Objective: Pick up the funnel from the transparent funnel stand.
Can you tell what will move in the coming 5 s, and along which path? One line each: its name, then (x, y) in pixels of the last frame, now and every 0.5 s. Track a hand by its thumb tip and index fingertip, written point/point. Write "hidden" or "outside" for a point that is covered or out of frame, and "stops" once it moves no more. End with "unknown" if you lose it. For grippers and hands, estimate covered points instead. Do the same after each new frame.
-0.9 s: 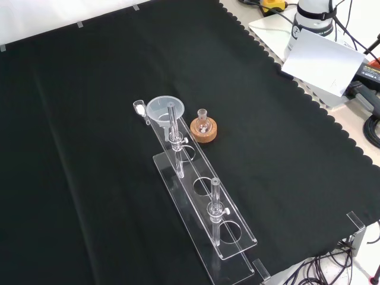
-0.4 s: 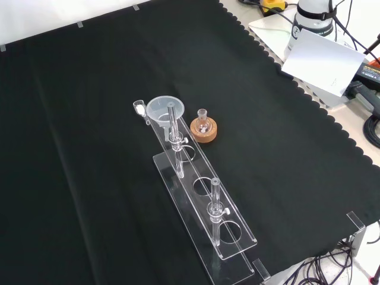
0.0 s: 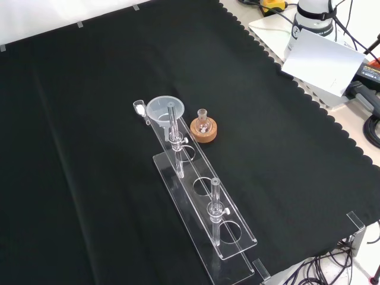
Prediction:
white five-fingered robot hand: outside outside outside outside outside (177, 63)/(123, 56) (189, 83)/(131, 80) (201, 99)/(141, 101) (200, 106)/(142, 112) (199, 109)/(139, 114) (196, 109)/(136, 114)

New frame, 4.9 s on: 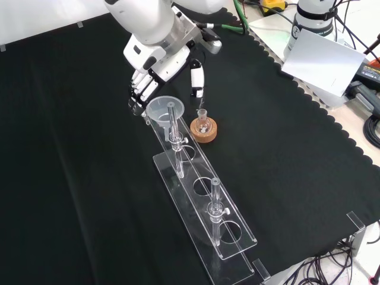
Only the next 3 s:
translucent plastic funnel: (166, 113) (166, 113) (165, 113) (164, 112) (166, 109) (169, 102) (172, 95)
white five-fingered robot hand: (197, 109)/(137, 114) (193, 110)/(134, 115) (190, 111)/(131, 117) (190, 114)/(132, 121) (192, 115)/(136, 121) (193, 111)/(140, 113) (193, 106)/(144, 105)

